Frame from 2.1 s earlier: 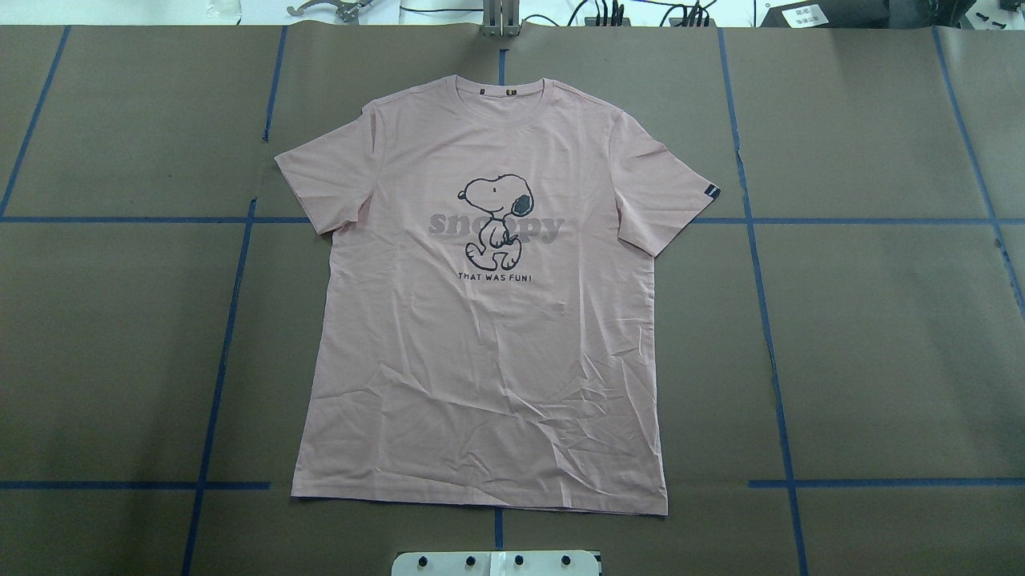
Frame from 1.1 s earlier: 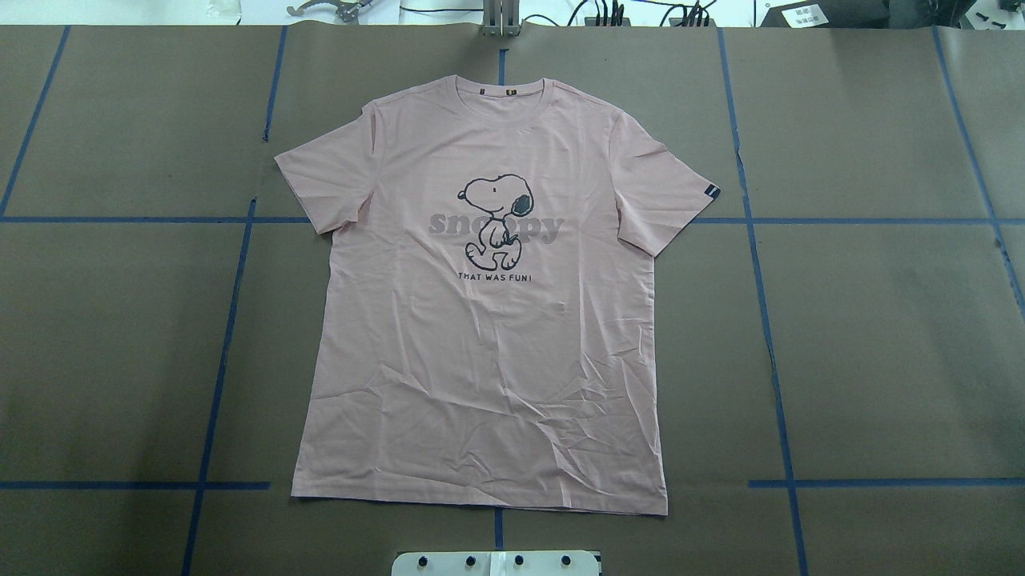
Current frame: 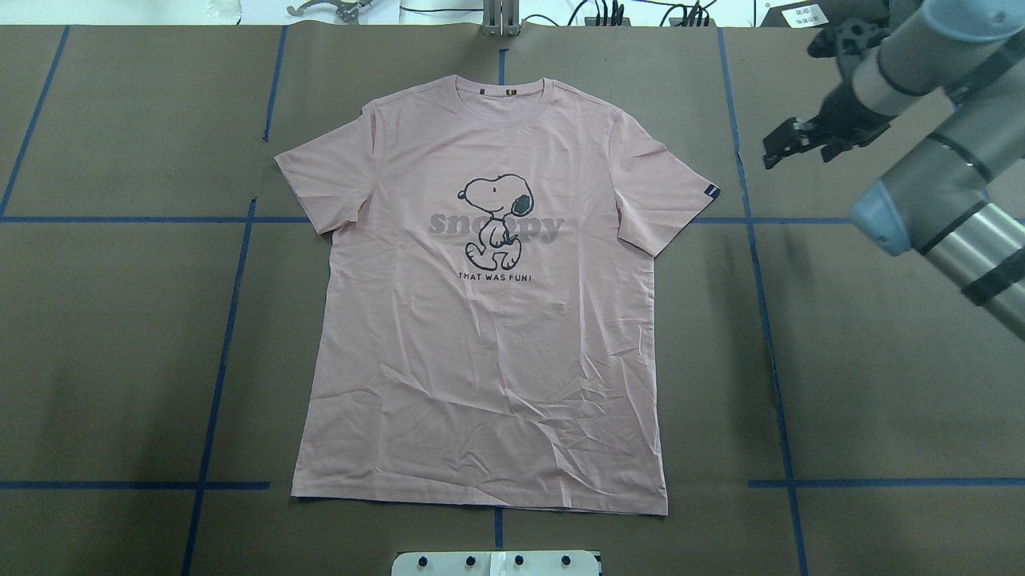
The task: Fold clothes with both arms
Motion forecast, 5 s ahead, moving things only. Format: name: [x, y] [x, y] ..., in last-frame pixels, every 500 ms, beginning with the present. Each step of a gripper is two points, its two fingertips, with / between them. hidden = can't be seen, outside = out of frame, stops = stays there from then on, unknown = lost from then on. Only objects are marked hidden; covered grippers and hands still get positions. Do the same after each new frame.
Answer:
robot's left gripper: outside outside outside outside outside outside outside outside outside outside outside/[32, 128]
robot's right gripper: [768, 165]/[821, 159] [687, 168]/[735, 176] [684, 172]/[725, 182] [696, 178]/[728, 186] [708, 183]/[719, 185] [702, 179]/[703, 179] [659, 174]/[660, 174] [618, 152]/[618, 152] [591, 146]/[603, 150] [550, 140]/[599, 156] [616, 125]/[670, 147]

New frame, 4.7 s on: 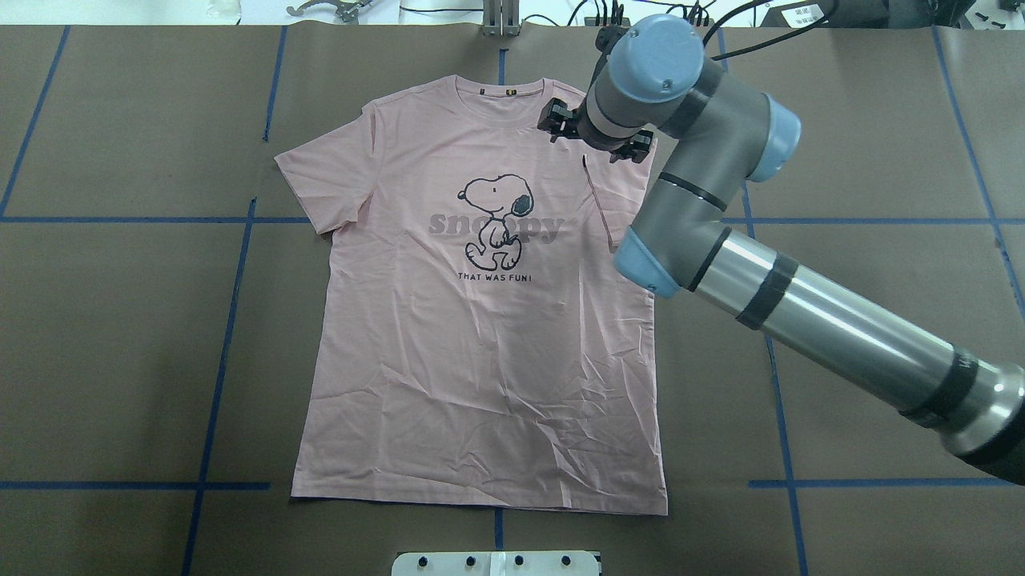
robot's left gripper: outside [46, 116]/[92, 103] [131, 113]/[182, 107] [225, 136]/[273, 137] [255, 160]/[292, 163] [269, 161]/[302, 164] [274, 156]/[298, 159] [322, 146]/[322, 146] [380, 151]/[381, 151] [394, 131]/[394, 130] [385, 132]/[397, 131]
robot's right gripper: [560, 138]/[614, 156] [644, 117]/[699, 139] [711, 109]/[766, 129] [743, 122]/[796, 142] [733, 137]/[786, 155] [726, 143]/[778, 159] [725, 146]/[777, 161] [719, 151]/[771, 165] [715, 158]/[766, 172] [713, 160]/[764, 174] [705, 163]/[757, 176]

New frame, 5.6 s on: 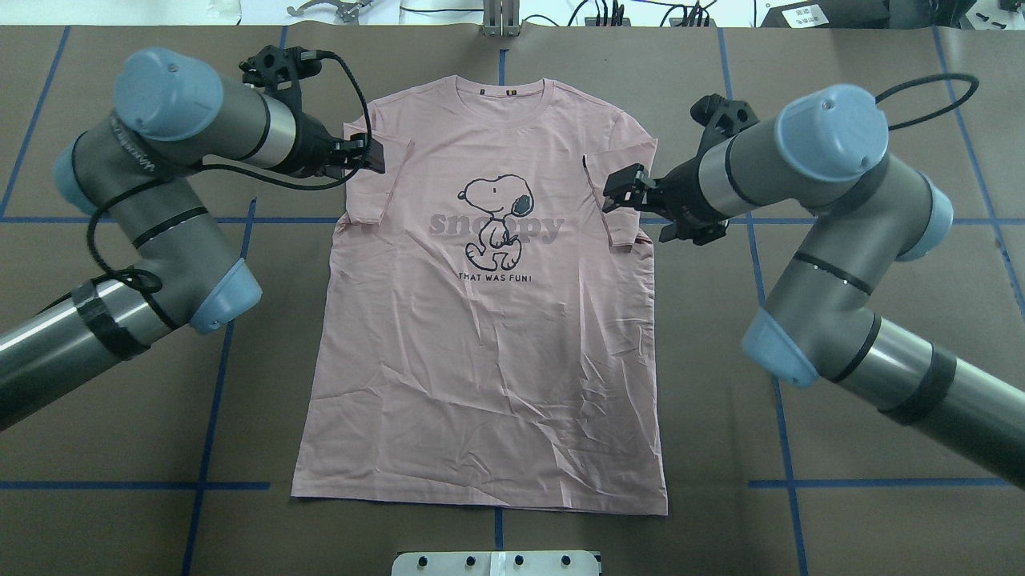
robot's left gripper: [342, 173]/[381, 167] [326, 200]/[366, 193] [321, 195]/[363, 187] [322, 192]/[366, 184] [323, 192]/[367, 184] [323, 191]/[367, 184] [324, 190]/[368, 183] [325, 203]/[369, 188] [298, 354]/[344, 332] [277, 471]/[324, 447] [275, 490]/[316, 470]
robot's right gripper: [604, 214]/[656, 240] [577, 364]/[629, 391] [615, 445]/[661, 474] [629, 473]/[674, 501] [634, 483]/[676, 509] [641, 498]/[675, 519] [662, 509]/[663, 510] stops

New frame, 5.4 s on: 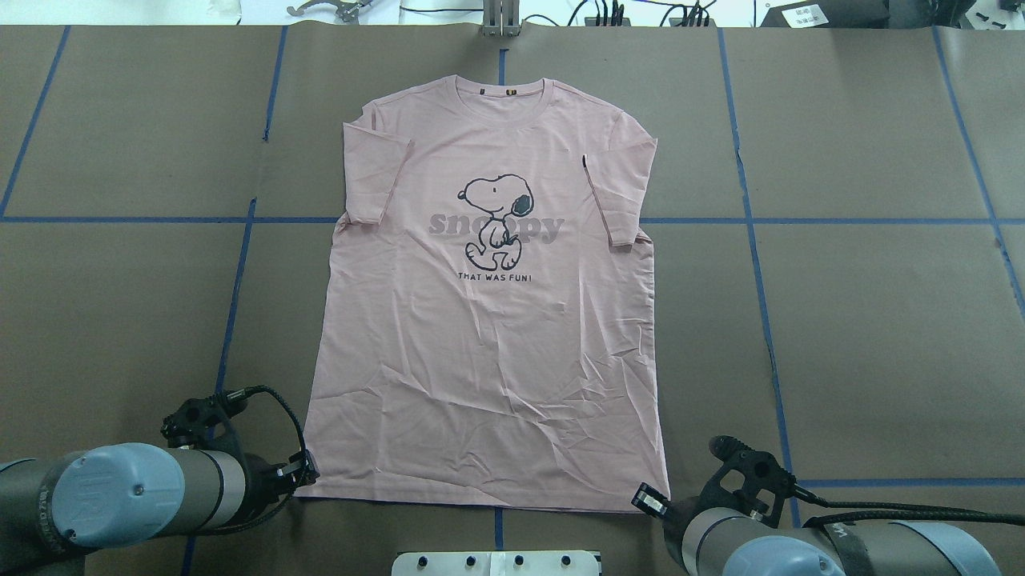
pink Snoopy t-shirt: [492, 302] [492, 302] [492, 303] [496, 313] [498, 299] [500, 282] [499, 245] [497, 222] [497, 216] stops
robot's left gripper: [279, 492]/[314, 474] [286, 490]/[308, 479] [296, 488]/[296, 488] [308, 505]/[308, 505] [325, 526]/[325, 526] [342, 354]/[343, 354] [326, 206]/[326, 205] [316, 148]/[317, 147] [330, 130]/[331, 130] [338, 124]/[339, 124] [343, 122]/[349, 120]
robot's right gripper: [663, 507]/[664, 507] [663, 507]/[664, 507] [663, 507]/[664, 507] [674, 520]/[674, 520] [688, 507]/[688, 508] [635, 351]/[635, 352] [656, 222]/[657, 223] [662, 164]/[662, 164] [651, 144]/[651, 145] [651, 143]/[652, 143] [637, 136]/[660, 143]

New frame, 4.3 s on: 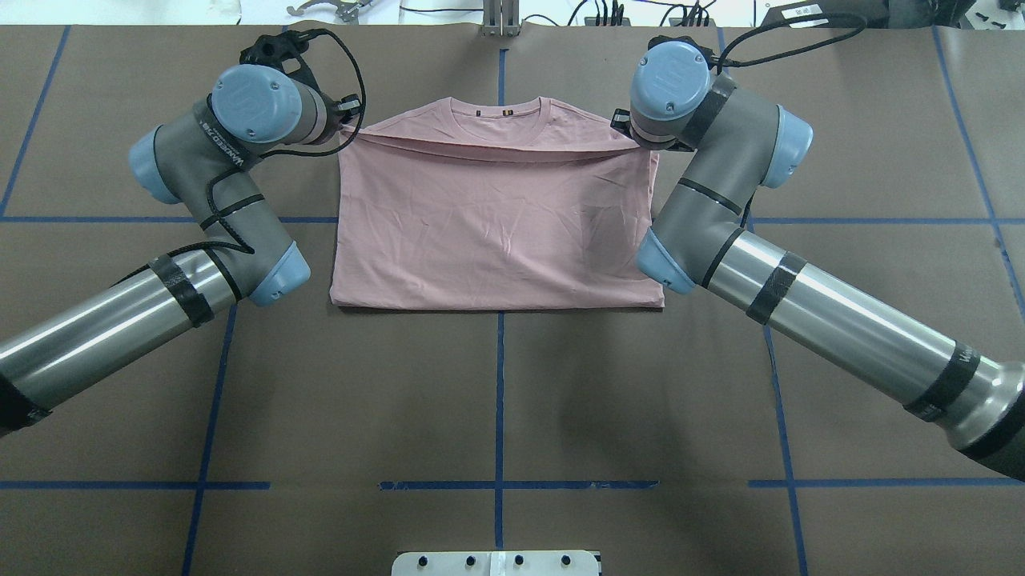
pink Snoopy t-shirt: [497, 213] [497, 213] [497, 213] [497, 213] [497, 213] [497, 213] [497, 213] [497, 213] [497, 213] [497, 213] [529, 250]
robot's left gripper: [336, 125]/[336, 125] [343, 124]/[343, 124] [338, 131]/[358, 122] [328, 138]/[350, 125] [297, 151]/[336, 128] stops
robot's right gripper: [650, 143]/[651, 143] [649, 142]/[653, 143] [623, 131]/[667, 146] [629, 206]/[681, 230] [636, 251]/[682, 282] [645, 276]/[678, 304] [641, 294]/[673, 320] [640, 298]/[669, 320] [648, 297]/[666, 311] [655, 294]/[655, 295] [675, 346]/[676, 346]

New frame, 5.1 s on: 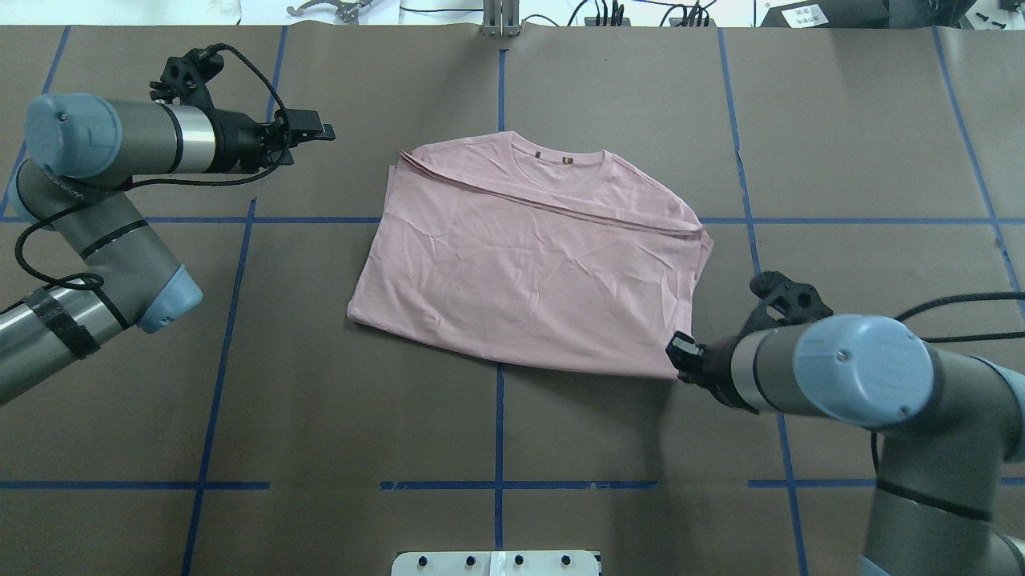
pink Snoopy t-shirt: [535, 258] [589, 342] [611, 380] [615, 387] [615, 387] [612, 386] [608, 384] [604, 383] [549, 334] [496, 286] [489, 282]
robot's left gripper: [294, 156]/[332, 134] [302, 156]/[340, 133] [352, 208]/[387, 177] [396, 328]/[440, 296] [387, 389]/[433, 361] [396, 399]/[432, 378] [412, 389]/[413, 389] [392, 358]/[393, 357] [376, 227]/[376, 226] [385, 121]/[387, 120] [356, 114]/[386, 98]
robot's right gripper: [685, 374]/[685, 374] [739, 551]/[740, 551] [706, 522]/[750, 543] [662, 366]/[720, 407] [651, 320]/[709, 361] [647, 314]/[703, 354] [646, 314]/[703, 353] [646, 313]/[703, 352] [634, 303]/[689, 344] [616, 273]/[667, 319] [596, 269]/[648, 312]

